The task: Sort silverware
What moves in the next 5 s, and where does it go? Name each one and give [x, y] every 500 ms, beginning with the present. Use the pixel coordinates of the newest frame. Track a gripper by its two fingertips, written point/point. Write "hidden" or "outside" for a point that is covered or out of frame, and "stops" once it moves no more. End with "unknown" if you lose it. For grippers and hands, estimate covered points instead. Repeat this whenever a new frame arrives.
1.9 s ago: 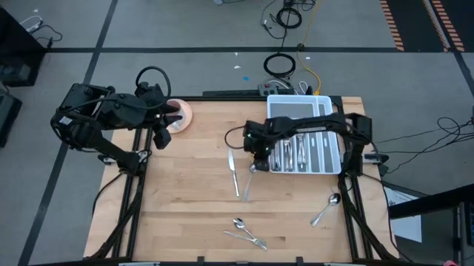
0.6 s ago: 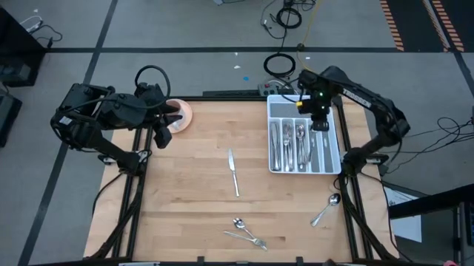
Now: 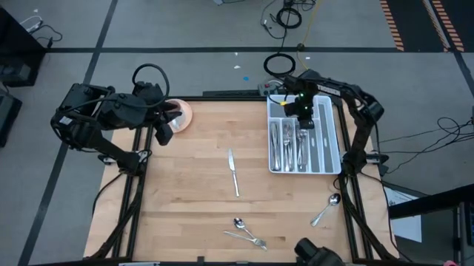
silver fork: [247, 239] [247, 239] [247, 239] [247, 239] [247, 239] [247, 239] [247, 239] [249, 239] [252, 237] [255, 235] [258, 232]
robot's right gripper: [302, 127]/[302, 127] [299, 126]/[299, 123] [298, 123]/[299, 114] [277, 177]/[277, 165] [256, 223]/[254, 211] [252, 243]/[249, 232] [253, 248]/[250, 237] [257, 239]/[256, 229] [257, 234]/[257, 234] [260, 231]/[260, 230] [263, 232]/[262, 226]

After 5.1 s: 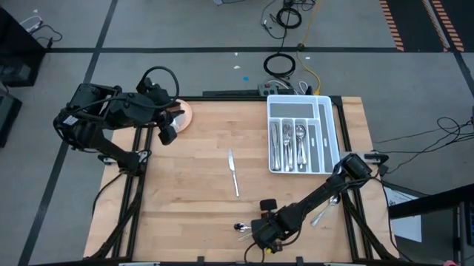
silver fork: [258, 231] [265, 228] [266, 226] [267, 225] [267, 225] [267, 225] [267, 225] [267, 225] [265, 228] [269, 211] [292, 172]
silver spoon: [252, 228] [256, 224] [256, 224] [256, 224] [256, 224] [256, 224] [256, 224] [256, 224] [256, 225] [257, 217] [271, 185]
robot's right gripper: [265, 229]/[264, 223] [272, 223]/[271, 217] [276, 224]/[276, 219] [289, 210]/[293, 204] [284, 212]/[290, 207] [280, 207]/[285, 202] [279, 209]/[284, 205] [276, 213]/[280, 209] [279, 213]/[279, 213] [275, 200]/[275, 199] [303, 155]/[303, 155]

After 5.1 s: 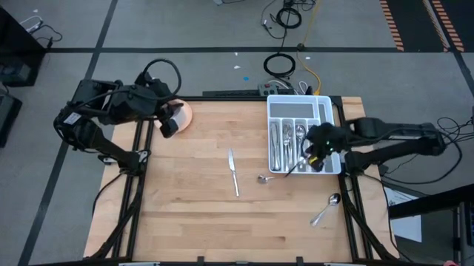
silver fork: [297, 164] [300, 149] [294, 143] [292, 146] [289, 146] stops
robot's left gripper: [179, 97]/[183, 104] [177, 90]/[181, 96] [176, 90]/[181, 96] [176, 89]/[180, 94] [176, 88]/[180, 94] [189, 97]/[194, 103] [199, 103]/[203, 109] [210, 113]/[213, 119] [220, 121]/[222, 128] stops
robot's right gripper: [306, 151]/[306, 151] [303, 132]/[303, 132] [289, 128]/[289, 128] [290, 130]/[290, 130] [290, 128]/[290, 125] [297, 127]/[297, 120] [328, 174]/[329, 166] [318, 192]/[316, 183] [332, 206]/[326, 198] [331, 210]/[326, 201] [329, 205]/[329, 205]

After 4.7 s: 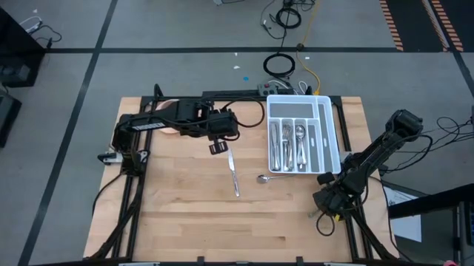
silver spoon: [326, 205] hidden hidden [300, 155] [310, 147] [318, 160] [319, 146] [319, 147] [318, 150] stops
robot's left gripper: [219, 121]/[221, 127] [219, 121]/[221, 127] [230, 130]/[232, 136] [255, 139]/[256, 144] [266, 136]/[266, 141] [271, 141]/[271, 146] [295, 149]/[295, 151] [312, 153]/[312, 150] [310, 154]/[311, 152] [311, 164]/[312, 162] [312, 168]/[313, 166]
robot's right gripper: [331, 205]/[329, 201] [325, 208]/[325, 208] [309, 173]/[309, 173] [306, 150]/[306, 150] [307, 142]/[307, 142] [322, 160]/[322, 160] [320, 142]/[320, 142] [320, 143]/[320, 143] [319, 146]/[319, 146] [319, 146]/[319, 146] [315, 147]/[315, 147]

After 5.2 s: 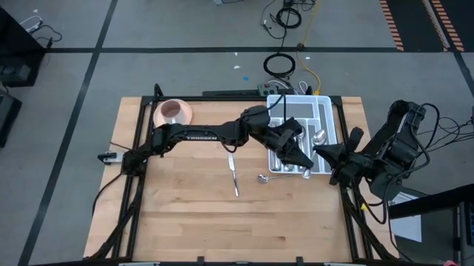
silver spoon: [314, 151] [314, 146] [313, 135] [312, 137] [312, 140] [312, 141] [312, 143] [309, 143] [318, 142] [322, 150] [321, 145]
robot's left gripper: [312, 169]/[312, 168] [312, 167]/[312, 167] [311, 152]/[311, 152] [307, 157]/[307, 157] [307, 158]/[307, 158] [308, 161]/[308, 161] [308, 163]/[308, 163] [308, 164]/[308, 164] [301, 157]/[300, 160] [294, 144]/[291, 147] [284, 135]/[277, 139]
robot's right gripper: [314, 146]/[314, 146] [315, 145]/[316, 145] [317, 148]/[320, 136] [331, 123]/[334, 116] [329, 122]/[332, 116] [325, 126]/[329, 121] [321, 125]/[326, 120] [312, 129]/[312, 129] [328, 120]/[328, 120] [327, 132]/[327, 132] [325, 130]/[325, 130]

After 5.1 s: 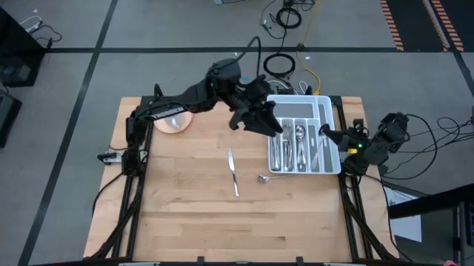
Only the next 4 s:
silver spoon: [321, 143] [310, 156] [309, 151] [302, 151] [301, 146] stops
robot's left gripper: [282, 134]/[275, 137] [277, 129]/[269, 132] [279, 127]/[272, 130] [280, 126]/[273, 129] [277, 129]/[270, 131] [275, 129]/[267, 132] [271, 129]/[263, 131] [253, 132]/[243, 135] [229, 151]/[224, 161]
robot's right gripper: [324, 130]/[324, 130] [313, 146]/[313, 146] [309, 145]/[309, 145] [307, 131]/[307, 131] [304, 134]/[304, 134] [303, 131]/[303, 131] [300, 129]/[301, 128] [303, 104]/[305, 101] [318, 105]/[321, 100]

